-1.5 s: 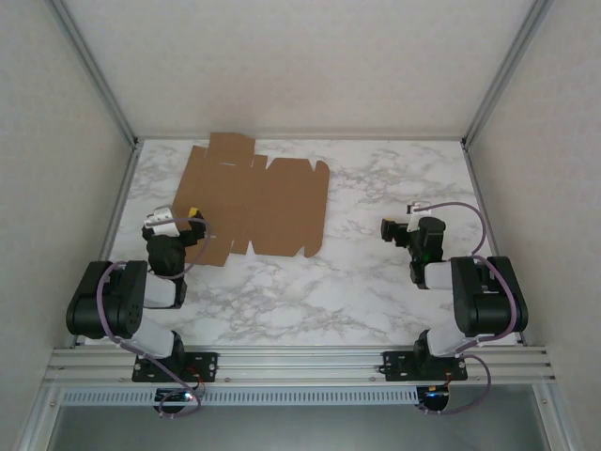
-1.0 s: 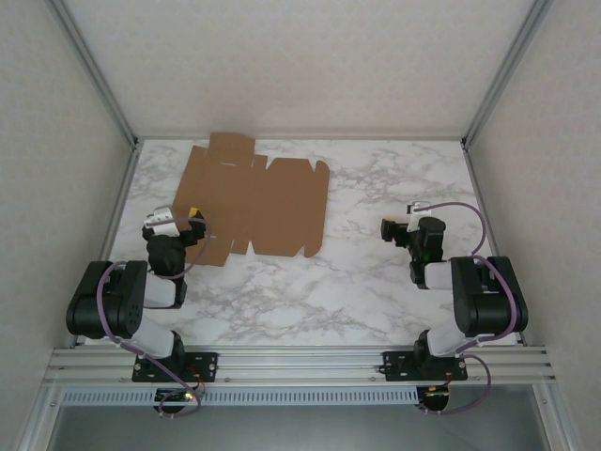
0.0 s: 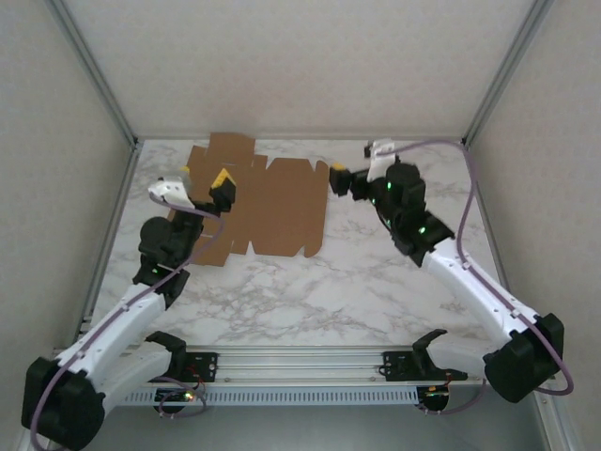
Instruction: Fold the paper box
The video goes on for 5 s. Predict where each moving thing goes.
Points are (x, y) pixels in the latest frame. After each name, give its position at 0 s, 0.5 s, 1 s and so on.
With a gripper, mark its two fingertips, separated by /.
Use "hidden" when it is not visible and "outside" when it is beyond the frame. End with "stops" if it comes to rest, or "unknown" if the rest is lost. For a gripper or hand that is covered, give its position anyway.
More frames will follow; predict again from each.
brown cardboard box blank: (247, 201) (247, 201) (247, 201) (265, 204) (284, 214) (292, 220) (294, 221) (295, 223) (294, 224) (297, 225) (299, 225)
robot's left gripper: (187, 168)/(223, 170) (185, 220)/(208, 201) (194, 239)/(216, 221) (198, 241)/(221, 223) (220, 246)/(243, 230) (230, 235)/(254, 221) (270, 251)/(273, 249) (268, 245)/(268, 244) (257, 231)/(257, 231) (252, 226)/(261, 222) (249, 249)/(260, 244)
robot's right gripper: (337, 165)/(373, 157) (323, 185)/(330, 186) (310, 193)/(310, 193) (324, 203)/(324, 203) (342, 250)/(342, 250) (309, 242)/(330, 243) (348, 224)/(348, 224) (349, 247)/(349, 247) (316, 272)/(317, 272) (331, 182)/(349, 184) (346, 158)/(370, 165)

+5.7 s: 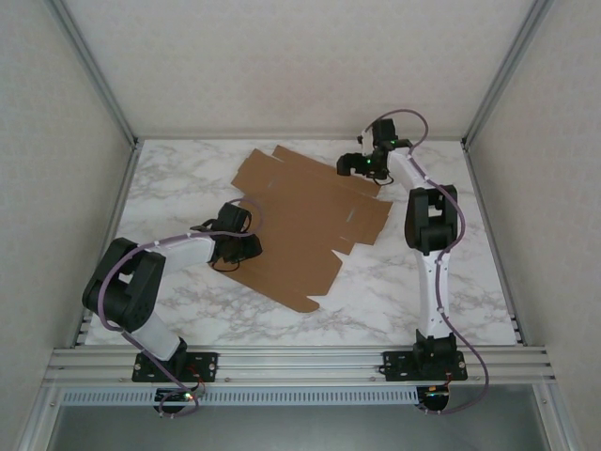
brown cardboard box blank: (299, 224) (295, 225) (290, 227) (289, 230) (288, 222) (284, 204) (276, 201) (274, 199) (279, 195) (280, 213) (269, 223)
robot's left gripper: (245, 253)/(255, 249) (239, 253)/(250, 250) (232, 253)/(243, 250) (229, 253)/(240, 250) (227, 253)/(239, 250) (258, 183)/(275, 171) (287, 158)/(296, 141) (292, 145)/(298, 134) (295, 144)/(295, 143) (286, 168)/(286, 167) (271, 177)/(271, 177)
robot's right gripper: (341, 171)/(366, 173) (335, 179)/(355, 182) (339, 184)/(348, 187) (341, 191)/(346, 191) (342, 187)/(342, 187) (335, 167)/(335, 167) (327, 163)/(327, 163) (322, 160)/(322, 160) (318, 166)/(326, 155) (318, 174)/(333, 164) (328, 211)/(334, 211)

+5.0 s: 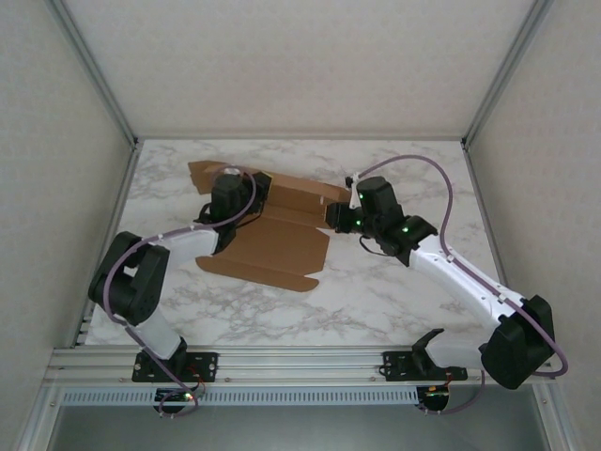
brown cardboard box blank: (269, 223) (262, 236) (258, 241) (257, 240) (256, 240) (253, 241) (252, 240) (253, 240) (255, 240) (258, 240) (260, 240)
robot's left gripper: (270, 177)/(270, 177) (257, 193)/(258, 192) (255, 197)/(255, 196) (256, 197)/(256, 196) (254, 196)/(254, 195) (251, 194)/(251, 194) (250, 193)/(250, 192) (250, 196)/(250, 196) (253, 198)/(253, 197) stops
robot's right gripper: (328, 212)/(334, 212) (336, 216)/(345, 220) (318, 188)/(333, 197) (305, 192)/(320, 202) (292, 185)/(302, 198) (293, 186)/(295, 194) (293, 188)/(293, 191) (293, 192)/(293, 193) (295, 192)/(303, 205) (330, 202)/(342, 207) (335, 253)/(335, 253)

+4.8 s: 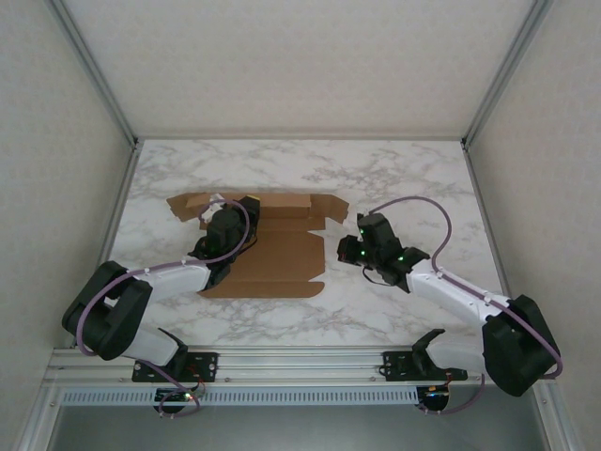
robot's right gripper: (340, 246)/(340, 246) (325, 254)/(325, 254) (328, 220)/(328, 220) (331, 218)/(331, 218) (321, 213)/(321, 213) (322, 221)/(322, 221) (329, 226)/(329, 226) (322, 219)/(322, 219) (314, 213)/(314, 213) (299, 220)/(299, 220) (294, 224)/(294, 224)

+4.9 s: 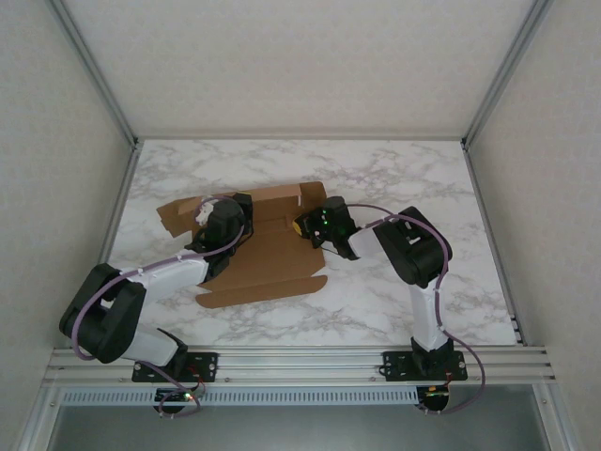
brown cardboard box blank: (252, 241) (252, 241) (252, 241) (252, 241) (252, 241) (251, 241) (250, 242) (248, 245) (244, 248) stops
robot's right gripper: (294, 223)/(294, 223) (296, 225)/(297, 226) (311, 222)/(314, 226) (342, 192)/(357, 191) (330, 211)/(342, 203) (326, 199)/(326, 198) (316, 207)/(317, 207) (305, 215)/(307, 214) (297, 232)/(303, 229) (294, 239)/(304, 230) (320, 214)/(330, 207)

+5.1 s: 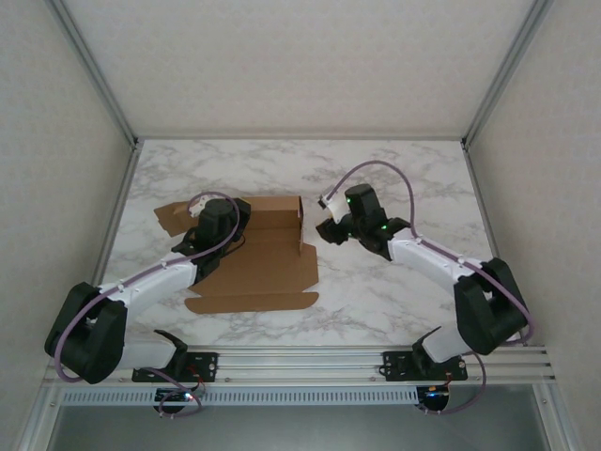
robot's right gripper: (320, 225)/(330, 217) (306, 234)/(315, 221) (293, 226)/(304, 212) (296, 217)/(304, 209) (294, 214)/(302, 208) (294, 206)/(298, 204) (294, 200)/(296, 199) (294, 202)/(298, 201) (298, 216)/(323, 206) (312, 194)/(334, 189) (299, 197)/(318, 197)

